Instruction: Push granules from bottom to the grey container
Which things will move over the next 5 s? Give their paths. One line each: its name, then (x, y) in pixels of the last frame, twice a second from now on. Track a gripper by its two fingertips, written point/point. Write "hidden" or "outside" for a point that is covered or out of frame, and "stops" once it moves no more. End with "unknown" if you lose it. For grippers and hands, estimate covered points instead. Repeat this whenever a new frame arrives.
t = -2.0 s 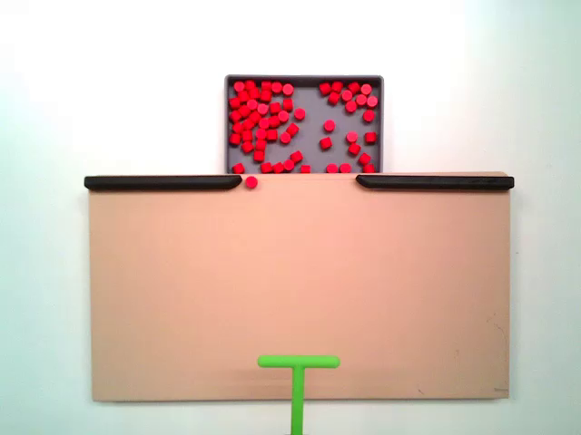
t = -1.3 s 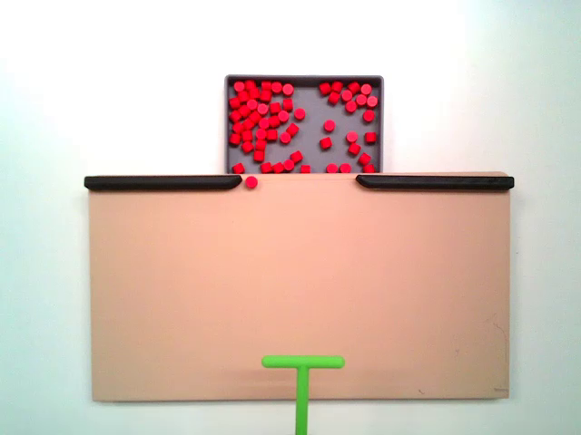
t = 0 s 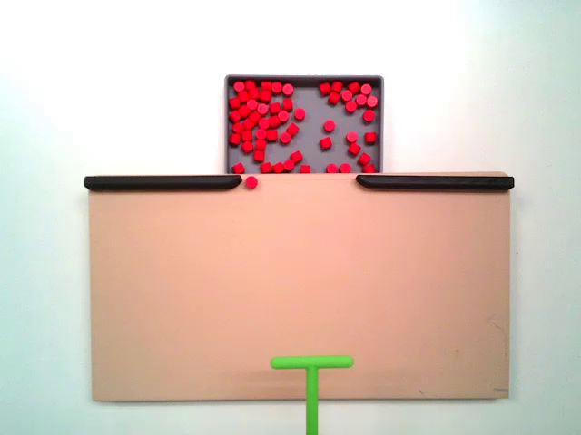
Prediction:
green T-shaped pusher: (312, 411) (301, 408) (295, 407) (290, 357) (295, 323) (281, 293) (275, 275) (272, 268) (272, 268) (272, 266) (270, 254)
black robot gripper: outside outside outside (271, 389)/(309, 389) (278, 358)/(312, 359) (262, 325)/(297, 327) (256, 307)/(290, 310) (254, 300)/(288, 303) (254, 300)/(288, 303) (253, 297)/(287, 300) (251, 286)/(284, 289)

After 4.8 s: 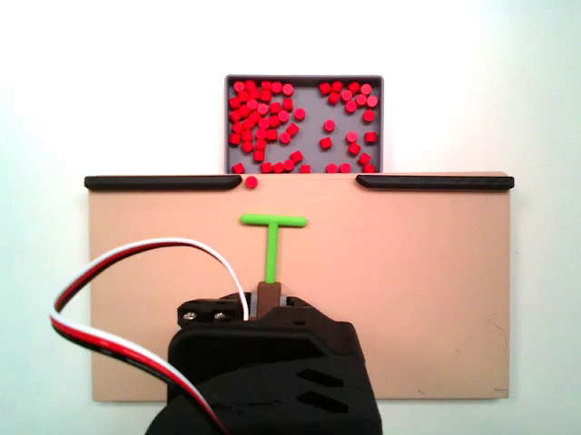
red cylindrical granule: (251, 182) (251, 182) (251, 182) (251, 182) (252, 179) (252, 169) stops
green T-shaped pusher: (271, 262) (267, 242) (267, 238) (268, 236) (268, 234) (272, 226) (278, 219) (293, 202) (295, 205) (292, 293) (290, 400)
black robot gripper: (252, 294)/(286, 297) (248, 274)/(281, 277) (248, 270)/(281, 273) (249, 267)/(281, 270) (249, 266)/(282, 268) (254, 257)/(287, 260) (260, 250)/(293, 253) (275, 234)/(308, 236) (277, 238)/(311, 241) (276, 303)/(311, 304) outside

